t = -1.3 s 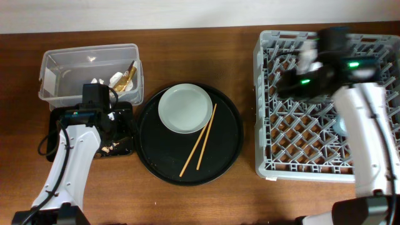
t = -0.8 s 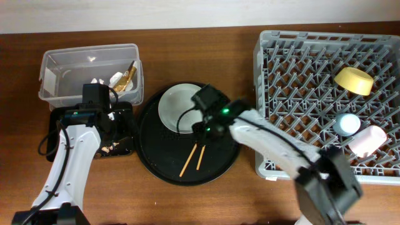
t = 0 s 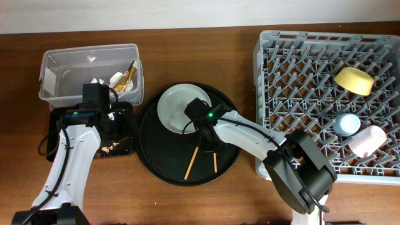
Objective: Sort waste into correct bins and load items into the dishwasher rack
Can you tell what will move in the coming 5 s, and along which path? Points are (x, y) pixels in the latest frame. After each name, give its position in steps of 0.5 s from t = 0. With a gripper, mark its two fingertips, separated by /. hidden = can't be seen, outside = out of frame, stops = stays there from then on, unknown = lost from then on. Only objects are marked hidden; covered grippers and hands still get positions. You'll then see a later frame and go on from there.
pale grey plate: (184, 109) (183, 109) (183, 109) (182, 109) (182, 109) (182, 109) (177, 116) (172, 122) stops
wooden chopstick: (213, 139) (236, 128) (268, 113) hidden hidden hidden hidden hidden hidden hidden hidden
wooden chopstick: (198, 148) (199, 148) (200, 148) (200, 148) (200, 148) (200, 148) (209, 152) (247, 132) (275, 118) (271, 125) (271, 125)
round black tray: (189, 134) (189, 134) (189, 134) (189, 134) (189, 134) (189, 134) (188, 139) (188, 144) stops
robot's right gripper: (215, 149)/(215, 149) (223, 124)/(223, 124) (273, 121)/(273, 121) (268, 127)/(276, 127) (192, 123)/(219, 117) (198, 143)/(214, 142) (211, 144)/(212, 144) (242, 114)/(242, 114) (275, 105)/(278, 105) (226, 94)/(244, 91) (194, 124)/(205, 123)

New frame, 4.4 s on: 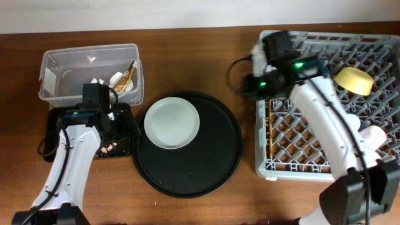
pale grey plate: (172, 122) (172, 122) (186, 123) (229, 107) (285, 81) (309, 71) stops
robot's left gripper: (105, 143)/(134, 130) (105, 143)/(134, 130) (105, 143)/(134, 130) (105, 143)/(134, 129) (105, 141)/(134, 128) (105, 141)/(134, 128) (123, 156)/(154, 152) (111, 139)/(145, 138) stops
robot's right gripper: (244, 93)/(257, 92) (193, 123)/(207, 121) (203, 128)/(203, 128) (311, 67)/(312, 67) (347, 68)/(347, 68) (316, 79)/(335, 83) (284, 118)/(318, 121) (288, 150)/(323, 151) (291, 146)/(327, 146) (282, 133)/(316, 130) (279, 138)/(311, 135)

